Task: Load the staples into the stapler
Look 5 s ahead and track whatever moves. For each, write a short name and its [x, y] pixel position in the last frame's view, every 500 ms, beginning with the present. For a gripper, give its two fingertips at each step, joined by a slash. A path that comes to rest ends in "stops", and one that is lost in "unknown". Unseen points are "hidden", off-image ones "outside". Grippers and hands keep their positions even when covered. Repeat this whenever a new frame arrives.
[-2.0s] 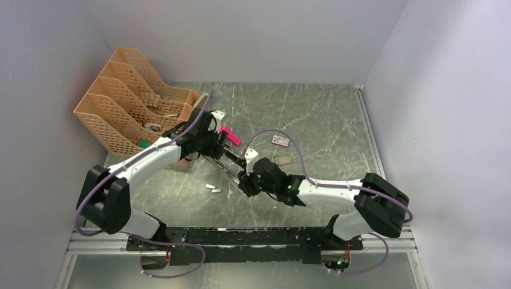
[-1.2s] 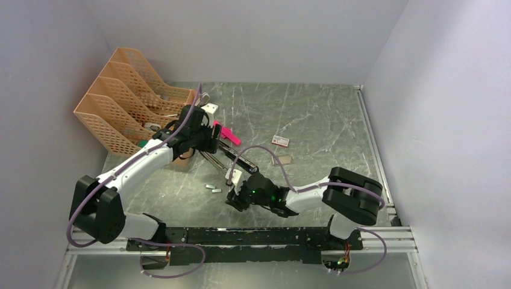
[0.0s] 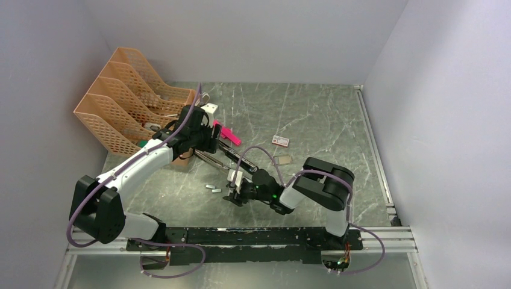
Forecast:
silver staple strip: [216, 191] [216, 191] [216, 191] [216, 191] [216, 192] [215, 192] [221, 184] [232, 172] [246, 157] stops
robot's right gripper: [223, 197]/[226, 186] [219, 195]/[221, 184] [217, 195]/[218, 186] [217, 195]/[218, 190] [217, 194]/[218, 188] [216, 194]/[217, 189] [219, 193]/[219, 190] [232, 171]/[234, 169] [246, 154]/[248, 152] [244, 150]/[245, 149] [243, 155]/[245, 153]

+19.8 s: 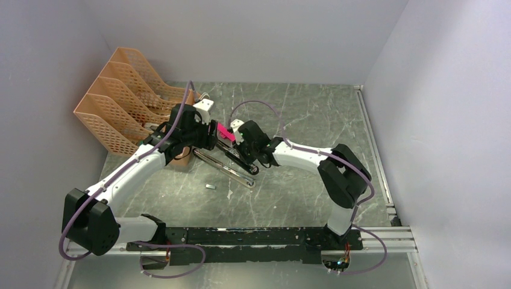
robot's right gripper: [241, 158]/[243, 156] [240, 159]/[242, 158] [241, 160]/[243, 159] [242, 160]/[244, 158] [243, 160]/[244, 158] [246, 158]/[247, 156] [247, 158]/[249, 156] [247, 158]/[249, 156] [248, 160]/[251, 157] [249, 160]/[253, 155] [247, 150]/[251, 147]

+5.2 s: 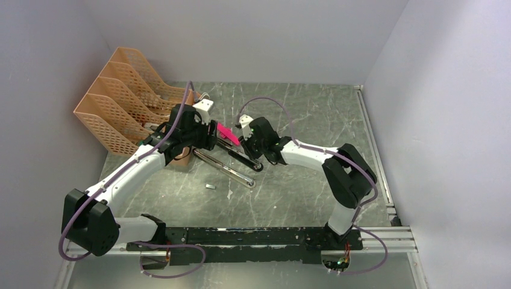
robot's right gripper: [245, 152]/[249, 149] [243, 152]/[247, 149] [247, 154]/[251, 151] [250, 154]/[253, 151] [245, 150]/[249, 146] [244, 153]/[247, 149] [245, 152]/[249, 149] [251, 155]/[254, 152] [254, 155]/[258, 152] [229, 175]/[232, 168] [217, 191]/[218, 183]

